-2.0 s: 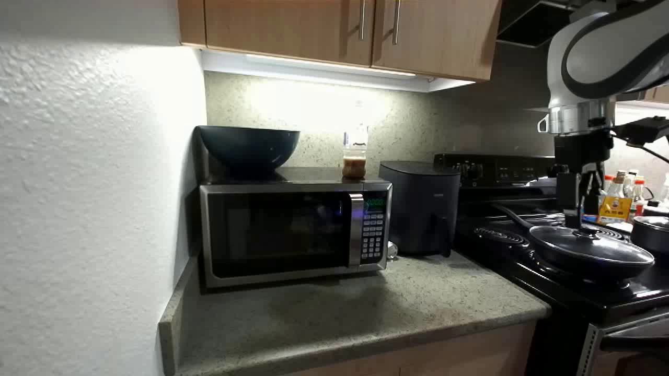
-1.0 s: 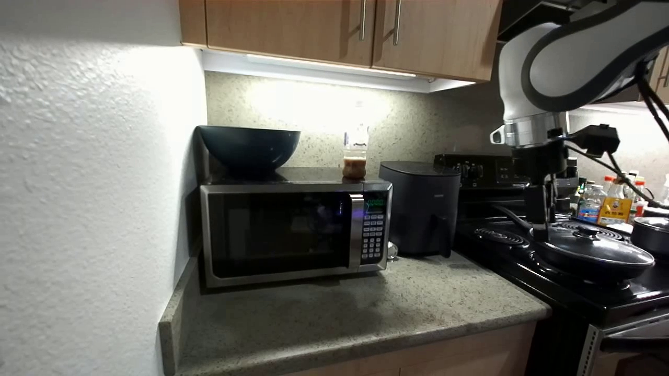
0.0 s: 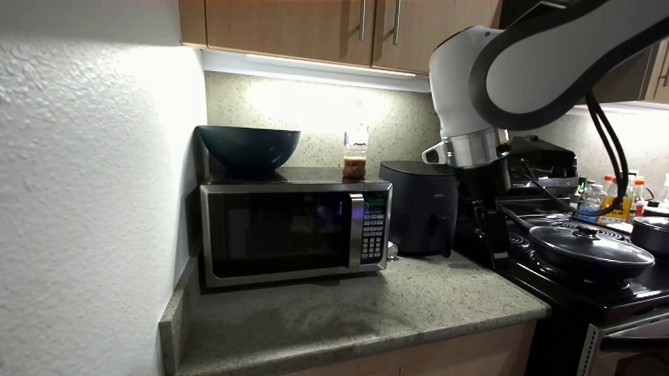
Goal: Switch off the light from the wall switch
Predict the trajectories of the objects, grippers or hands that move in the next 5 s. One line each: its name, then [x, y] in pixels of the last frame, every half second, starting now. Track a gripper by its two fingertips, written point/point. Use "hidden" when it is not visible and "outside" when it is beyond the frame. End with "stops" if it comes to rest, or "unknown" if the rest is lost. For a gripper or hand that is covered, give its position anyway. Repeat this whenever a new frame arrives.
gripper: [492, 242]/[502, 268] [441, 264]/[461, 299] [399, 279]/[422, 314] [356, 280]/[373, 318] [285, 265]/[293, 307] [277, 276]/[286, 322] [207, 346]/outside [191, 345]/outside [117, 283]/[89, 362] [111, 247]/[68, 317] [120, 280]/[75, 364]

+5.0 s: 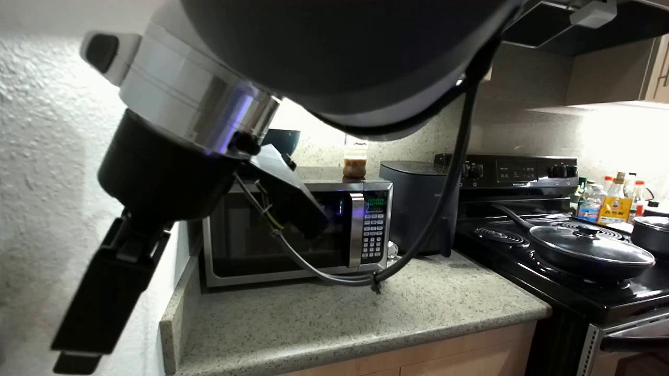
gripper: [120, 280]/[75, 364] [139, 269]/[92, 359] [77, 275]/[0, 373] [72, 275]/outside [71, 273]/outside [71, 249]/outside [71, 213]/outside [84, 150]/outside [118, 231]/[28, 309] [132, 249]/[44, 326] [84, 270]/outside

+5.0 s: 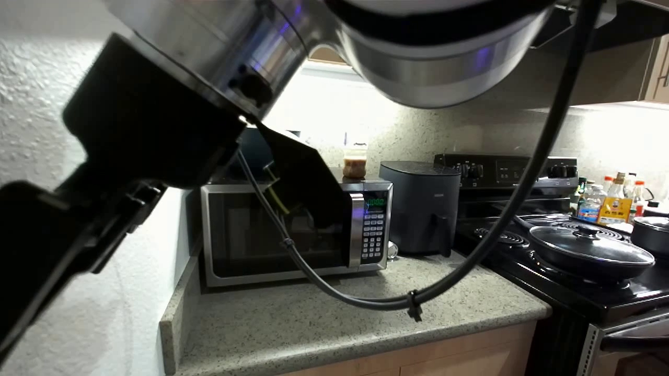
gripper: [84, 270]/outside [64, 268]/outside [71, 267]/outside [156, 275]/[87, 338] [141, 302]/outside [72, 268]/outside [67, 246]/outside [118, 286]/[1, 356] [131, 298]/[29, 363] [118, 289]/[7, 348] [113, 290]/outside

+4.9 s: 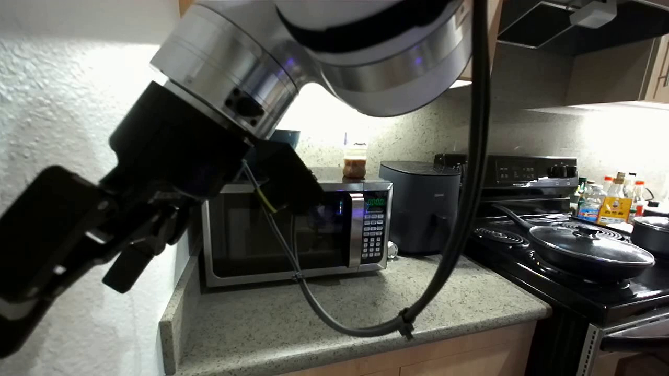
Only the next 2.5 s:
gripper: [113, 289]/outside [105, 297]/outside [105, 293]/outside [50, 142]/outside outside outside

